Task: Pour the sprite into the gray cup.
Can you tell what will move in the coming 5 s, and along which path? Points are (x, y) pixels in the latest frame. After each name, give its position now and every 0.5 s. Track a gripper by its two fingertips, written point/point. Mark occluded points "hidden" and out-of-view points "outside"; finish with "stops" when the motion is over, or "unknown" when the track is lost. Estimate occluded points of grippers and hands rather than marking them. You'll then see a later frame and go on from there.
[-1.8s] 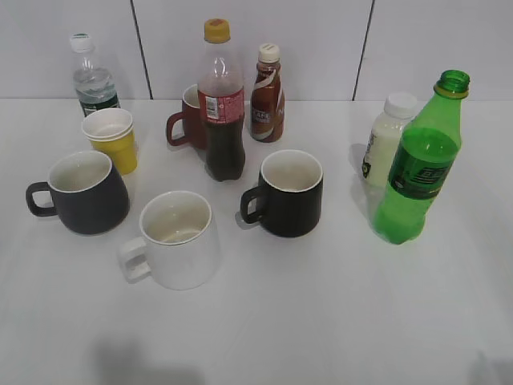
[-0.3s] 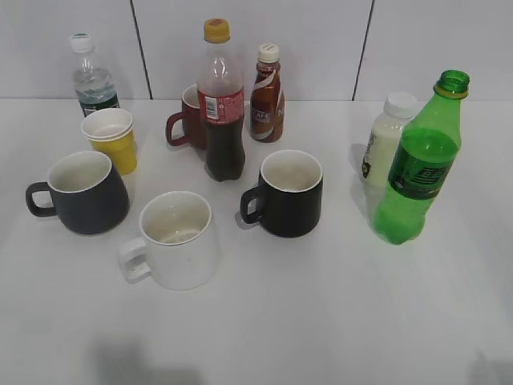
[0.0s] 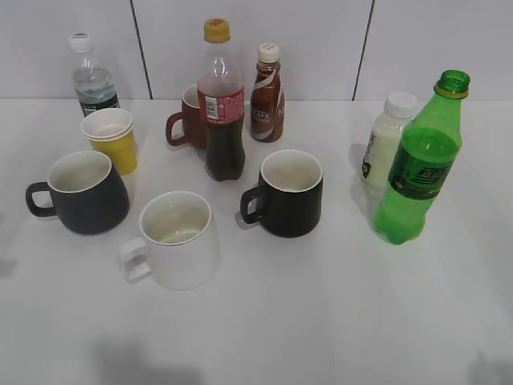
gray mug: (83, 193) (83, 193) (83, 193) (85, 188) (78, 169) (62, 142) (46, 115) (45, 113) (49, 119) (58, 123) (163, 175)
green sprite bottle: (420, 160) (420, 160) (420, 160) (420, 160) (420, 160) (420, 160) (420, 160) (420, 160) (413, 156) (411, 155) (373, 120)
robot's left gripper: outside (3, 187)/(25, 190) (26, 212)/(46, 214) (41, 187)/(59, 189) (58, 178)/(61, 179) (26, 138)/(30, 139) (2, 94)/(6, 95) (0, 91)/(5, 92) (8, 95)/(13, 97) (15, 98)/(19, 100) (126, 136)/(130, 139)
robot's right gripper: outside outside outside outside outside outside/(474, 8) (437, 194)/(482, 181) (415, 187)/(464, 174) (388, 174)/(433, 167) (384, 169)/(411, 165) (354, 151)/(378, 130)

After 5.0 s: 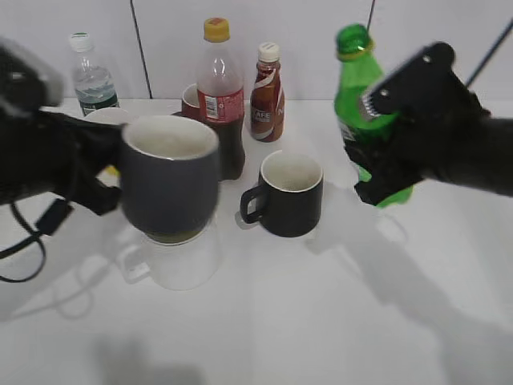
gray mug: (163, 175) (189, 178) (215, 181) (230, 183) (230, 183) (230, 183) (219, 154) (105, 118) (58, 143) (67, 169) (68, 181)
green sprite bottle: (373, 120) (360, 102) (348, 84) (341, 70) (343, 62) (345, 55) (344, 50) (434, 82) (480, 110) (475, 114) (474, 115)
robot's left gripper: (126, 136)/(130, 139) (181, 135)/(185, 138) (194, 140)/(197, 143) (195, 137)/(198, 140) (195, 137)/(198, 140) (195, 137)/(198, 140) (197, 118)/(201, 121) (39, 66)/(43, 68) (18, 135)/(22, 136) (31, 174)/(35, 174) (25, 178)/(33, 179)
robot's right gripper: (354, 151)/(378, 130) (323, 111)/(334, 76) (337, 77)/(345, 38) (343, 64)/(348, 25) (347, 54)/(352, 15) (347, 54)/(352, 15) (330, 93)/(341, 56) (422, 95)/(454, 87) (450, 128)/(481, 125) (446, 128)/(476, 125) (446, 128)/(476, 125)

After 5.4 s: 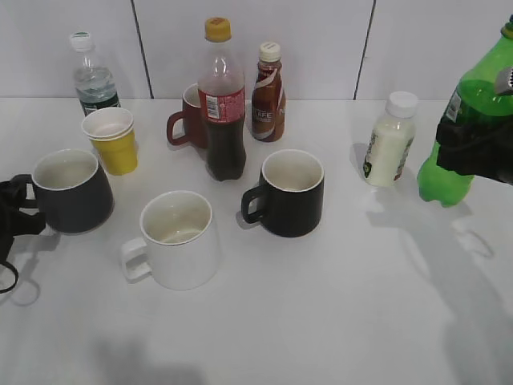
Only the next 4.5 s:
green sprite bottle: (474, 115) (474, 115) (467, 127) (448, 147) (434, 152) stops
robot's left gripper: (21, 188)/(31, 189) (27, 195)/(39, 197) (24, 208)/(44, 213) (2, 176)/(24, 182) outside outside stops
robot's right gripper: (445, 131)/(475, 128) (445, 131)/(475, 128) (444, 132)/(473, 129) (417, 166)/(444, 162) (414, 119)/(465, 109) outside outside outside stops

